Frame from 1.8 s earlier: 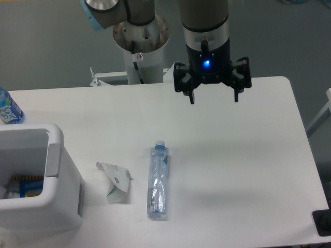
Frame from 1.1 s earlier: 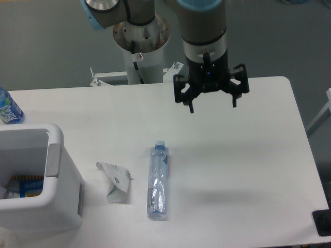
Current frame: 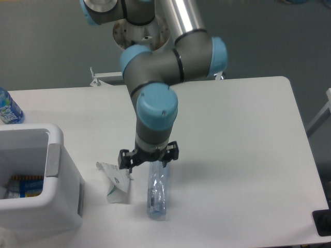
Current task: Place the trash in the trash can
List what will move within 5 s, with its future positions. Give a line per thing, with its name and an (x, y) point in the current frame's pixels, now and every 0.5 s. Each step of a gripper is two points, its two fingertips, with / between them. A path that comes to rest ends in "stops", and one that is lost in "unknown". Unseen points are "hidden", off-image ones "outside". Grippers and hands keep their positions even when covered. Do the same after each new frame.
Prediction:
crumpled white wrapper: (117, 181) (117, 181) (117, 181) (116, 181) hidden hidden hidden (146, 171) (108, 159) (73, 154) (43, 163)
gripper: (161, 165)/(130, 170) (148, 175)/(118, 181) (140, 185)/(110, 191) (134, 181)/(105, 187) (132, 178)/(116, 181) (131, 174)/(131, 174) (139, 168)/(139, 168) (161, 172)/(161, 172) (143, 161)/(143, 161) (78, 153)/(76, 153) (38, 162)/(31, 162)

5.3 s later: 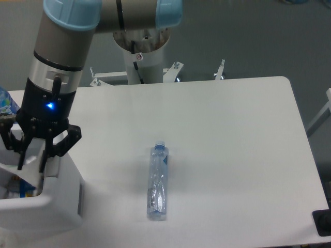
crumpled white wrapper: (27, 167) (40, 179) stops
gripper: (51, 168)/(7, 163) (56, 163)/(4, 157) (130, 165)/(83, 171) (182, 168)/(142, 180) (202, 180)/(167, 190) (200, 187)/(169, 191) (182, 199)/(151, 201) (172, 208)/(143, 210) (170, 210)/(141, 212) (171, 209)/(146, 210) (170, 209)/(147, 210)

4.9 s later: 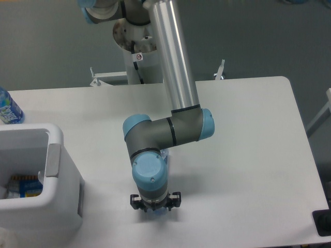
clear plastic bottle: (158, 181) (158, 181) (159, 180) (160, 179) (161, 178) (168, 188) (175, 198) (139, 185) (67, 157) (11, 152) (9, 161)
gripper: (170, 209)/(147, 210) (169, 209)/(149, 210) (170, 208)/(151, 209) (170, 208)/(152, 209) (169, 209)/(153, 210) (178, 216)/(159, 219) (195, 227)/(172, 233) (180, 210)/(153, 218) (75, 173)/(40, 175) outside outside

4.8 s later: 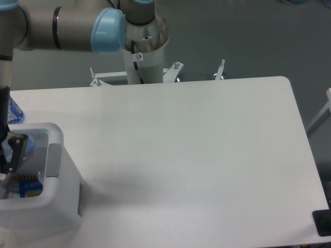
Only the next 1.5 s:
clear plastic bottle: (8, 155) (12, 172) (17, 182) (18, 185)
gripper: outside (18, 190)/outside (99, 183)/(51, 196) (192, 165)/(154, 175)

